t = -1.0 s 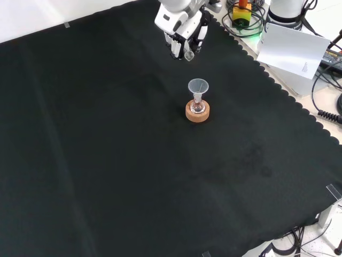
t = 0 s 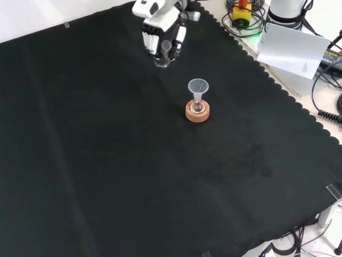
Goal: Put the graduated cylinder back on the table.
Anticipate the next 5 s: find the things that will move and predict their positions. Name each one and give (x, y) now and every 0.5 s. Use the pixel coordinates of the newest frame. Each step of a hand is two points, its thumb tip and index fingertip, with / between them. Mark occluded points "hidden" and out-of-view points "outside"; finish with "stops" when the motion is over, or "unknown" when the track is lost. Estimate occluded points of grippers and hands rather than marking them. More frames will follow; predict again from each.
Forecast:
clear graduated cylinder: (165, 54) (149, 61) (133, 67) (118, 74) (115, 79) (114, 82) stops
white five-fingered robot hand: (173, 57)/(158, 57) (156, 64)/(143, 64) (140, 70)/(127, 71) (124, 77)/(112, 78) (121, 82)/(109, 84) (121, 86)/(109, 87) (122, 87)/(109, 89) (122, 85)/(107, 90) (120, 78)/(101, 83) (118, 65)/(91, 68) (117, 58)/(85, 58)

